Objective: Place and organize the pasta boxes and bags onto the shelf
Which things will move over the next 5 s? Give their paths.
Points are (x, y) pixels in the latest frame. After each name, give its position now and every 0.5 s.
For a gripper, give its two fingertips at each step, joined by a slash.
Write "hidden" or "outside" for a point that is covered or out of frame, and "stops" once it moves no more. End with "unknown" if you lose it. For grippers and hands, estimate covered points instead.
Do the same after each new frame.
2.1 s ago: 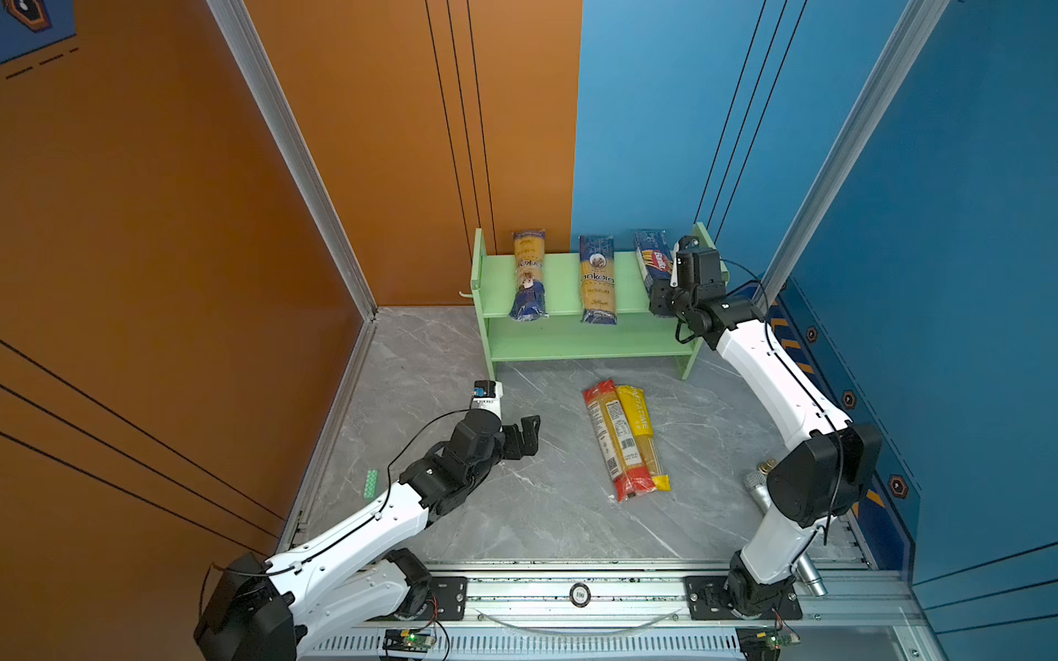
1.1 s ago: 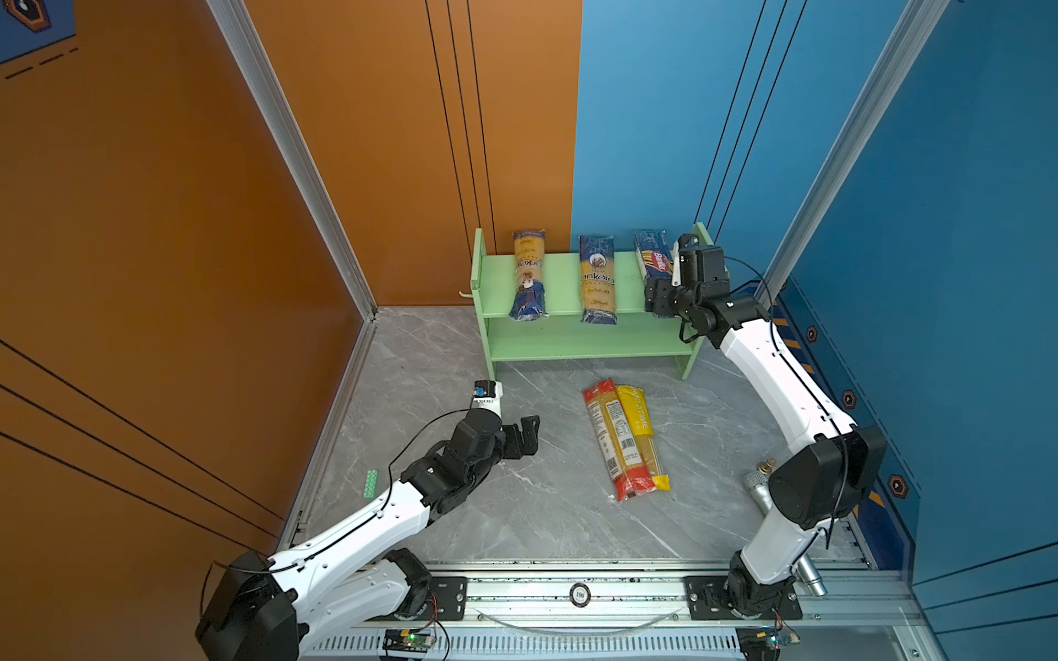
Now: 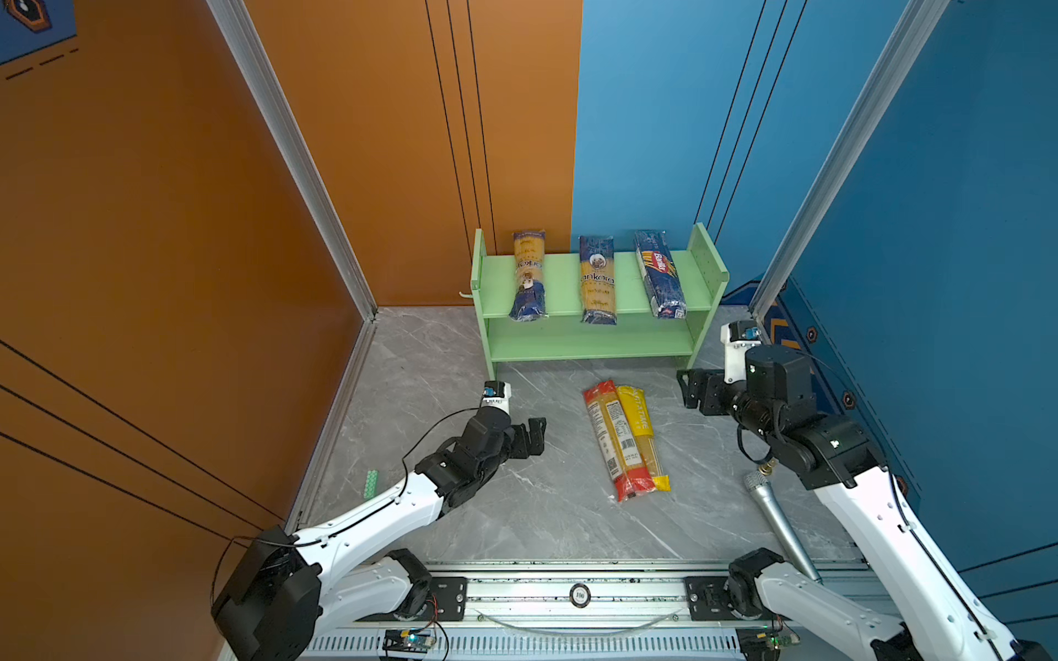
red spaghetti bag: (618, 440) (618, 440) (618, 440) (618, 440) (607, 441) (588, 437) stops
robot's left gripper: (506, 421)/(545, 422) (510, 424)/(549, 425) (515, 429)/(554, 430) (517, 432)/(557, 433) (515, 432)/(555, 433) (506, 440)/(546, 440) (518, 448)/(556, 453) (545, 453)/(582, 465) (557, 456)/(595, 470) stops
robot's right gripper: (680, 373)/(724, 372) (655, 424)/(696, 420) (654, 447)/(696, 442) (648, 455)/(688, 450) (630, 452)/(668, 446) (599, 448)/(635, 438) (601, 431)/(639, 423) (635, 421)/(676, 419) (644, 425)/(684, 424) stops

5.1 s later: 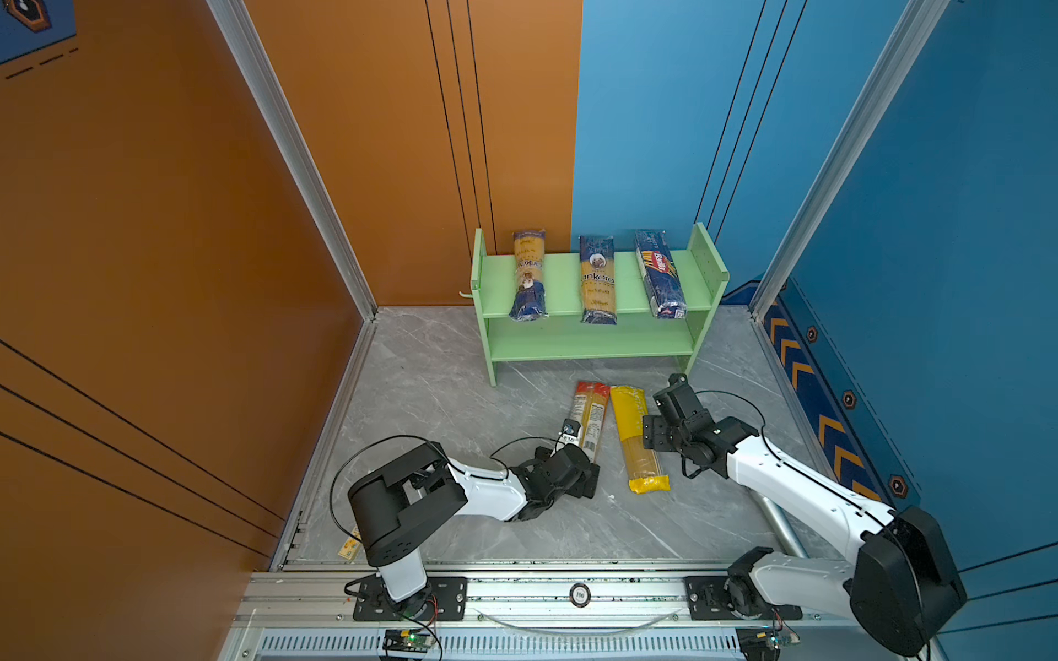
red spaghetti bag: (584, 438) (584, 438) (584, 438) (583, 437) (582, 437) (578, 440) (571, 444) (570, 442) (568, 437) (559, 425) (550, 392)
robot's left gripper: (558, 455)/(596, 469) (560, 453)/(598, 466) (565, 454)/(600, 465) (572, 457)/(590, 461) (574, 457)/(588, 460) (568, 461)/(580, 463) (561, 466)/(573, 469) (560, 464)/(572, 466) (553, 463)/(565, 466) (543, 454)/(555, 456) (534, 425)/(547, 427)

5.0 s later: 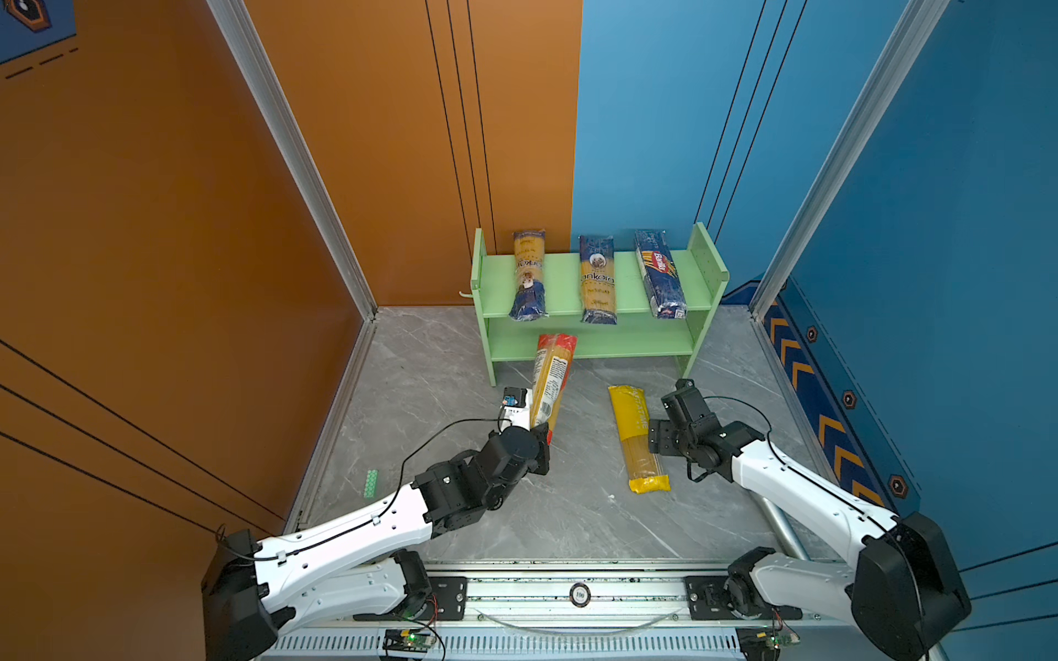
red spaghetti bag: (549, 390) (545, 382) (557, 367) (561, 352) (561, 346) (560, 340) (560, 337) stops
robot's left gripper: (534, 423)/(547, 425) (533, 413)/(546, 414) (547, 398)/(559, 400) (554, 382)/(566, 383) (555, 376)/(567, 376) (554, 369)/(566, 369) (557, 361)/(569, 361) (555, 354)/(567, 353) (555, 352)/(567, 352) (556, 345)/(568, 345) (557, 343)/(568, 343)

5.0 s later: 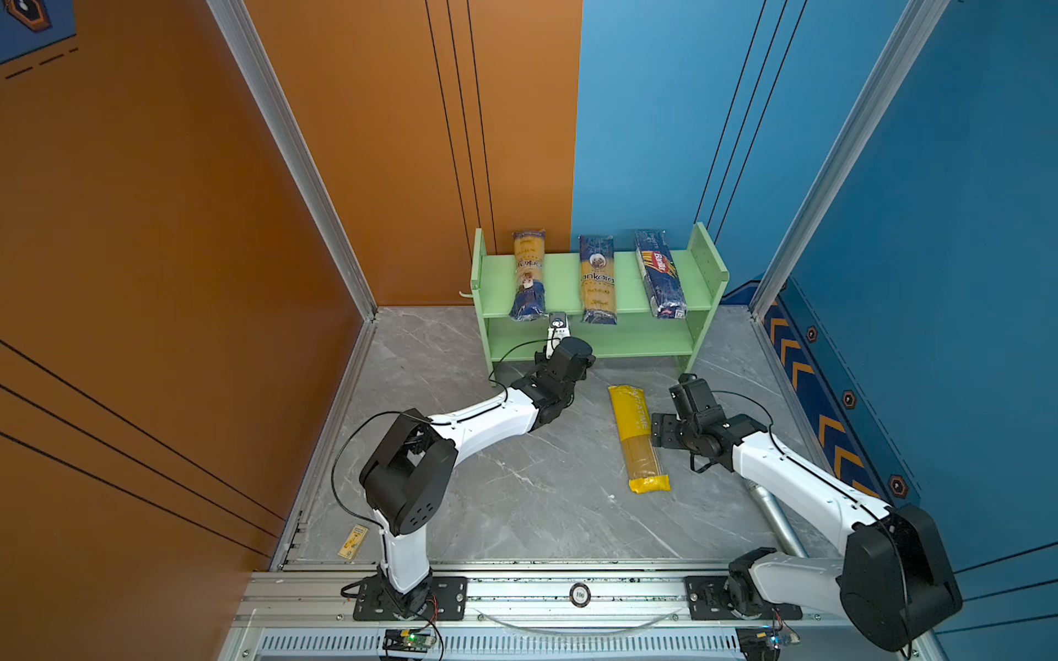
robot's left gripper: (557, 343)/(568, 343) (556, 346)/(568, 346) (557, 349)/(568, 349) (557, 351)/(568, 350) (554, 342)/(572, 341) (553, 343)/(575, 341) (544, 348)/(579, 347) (534, 367)/(574, 367) (515, 396)/(559, 400) (510, 412)/(554, 417) (507, 422)/(550, 427)
robot's right gripper: (654, 428)/(694, 430) (655, 428)/(694, 430) (655, 428)/(694, 430) (655, 428)/(694, 431) (656, 428)/(695, 430) (655, 428)/(695, 430) (652, 428)/(692, 431) (647, 436)/(686, 438) (637, 448)/(675, 448) (630, 457)/(668, 454) (627, 456)/(665, 453)

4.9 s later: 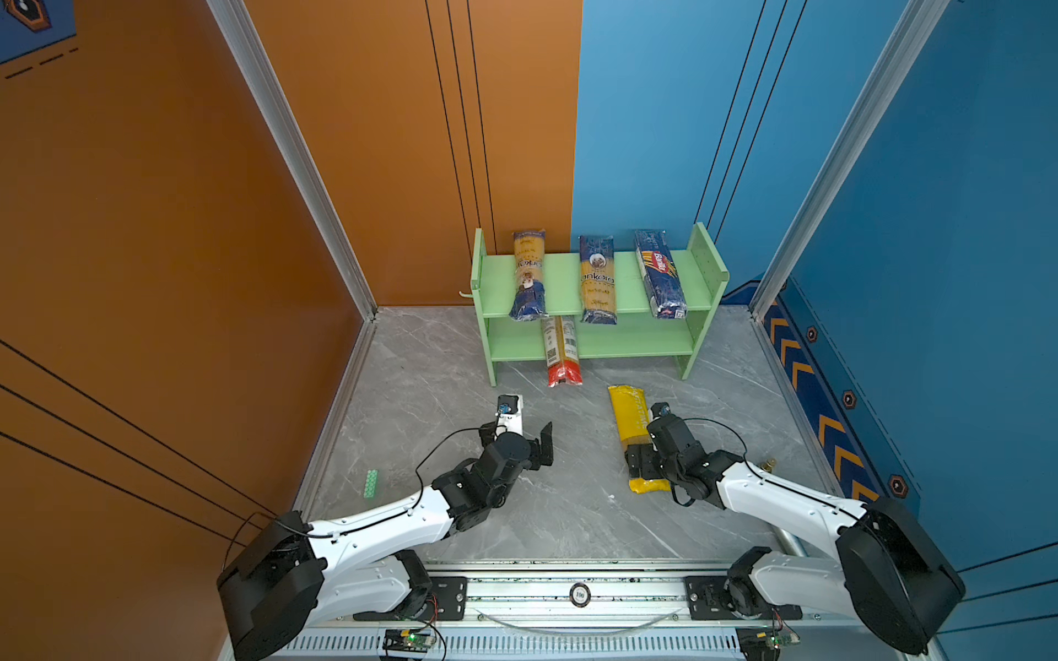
yellow spaghetti bag: (638, 440) (638, 440) (636, 439) (634, 438) (634, 439) (640, 440) (646, 439) (647, 424) (646, 405) (639, 390) (636, 376)
robot's right gripper: (628, 455)/(666, 452) (624, 463)/(662, 458) (622, 465)/(656, 460) (624, 464)/(648, 461) (628, 462)/(646, 460) (636, 464)/(653, 463) (644, 462)/(660, 461) (645, 447)/(661, 447) (645, 429)/(661, 429) (636, 413)/(652, 413) (633, 397)/(649, 396)

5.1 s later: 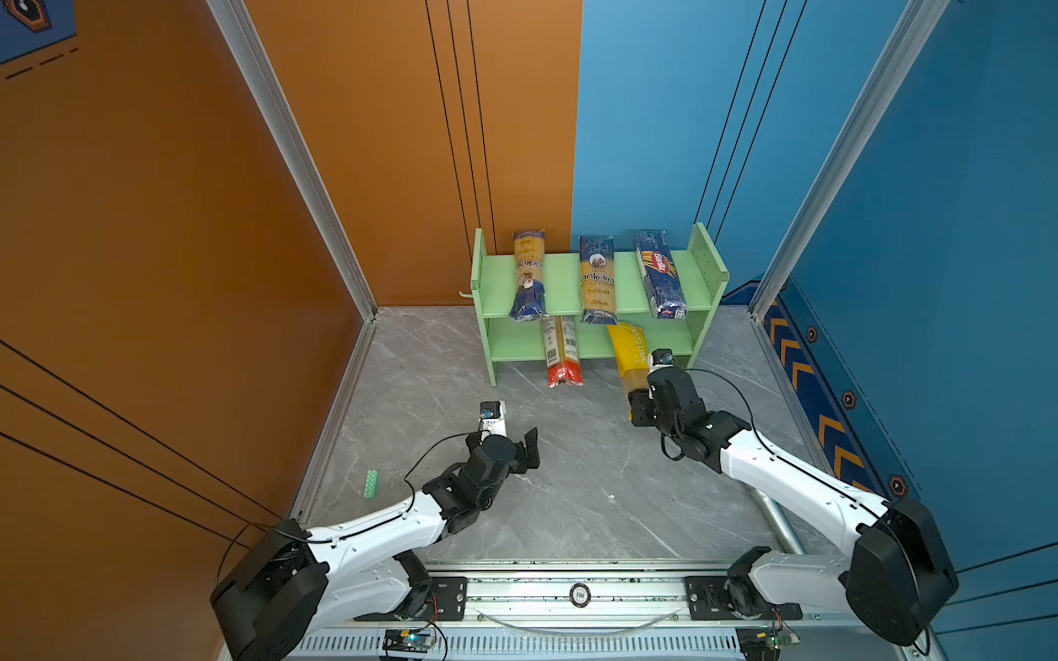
yellow spaghetti bag: (635, 373) (632, 367) (630, 359) (628, 351) (628, 347) (628, 344) (628, 339) stops
robot's right gripper: (632, 394)/(648, 394) (629, 388)/(645, 388) (626, 378)/(642, 378) (624, 372)/(639, 372) (624, 366)/(639, 366) (623, 364)/(638, 365) (624, 356)/(639, 357) (623, 357)/(637, 357) (622, 355)/(637, 356) (620, 354)/(637, 355) (617, 348)/(640, 349)

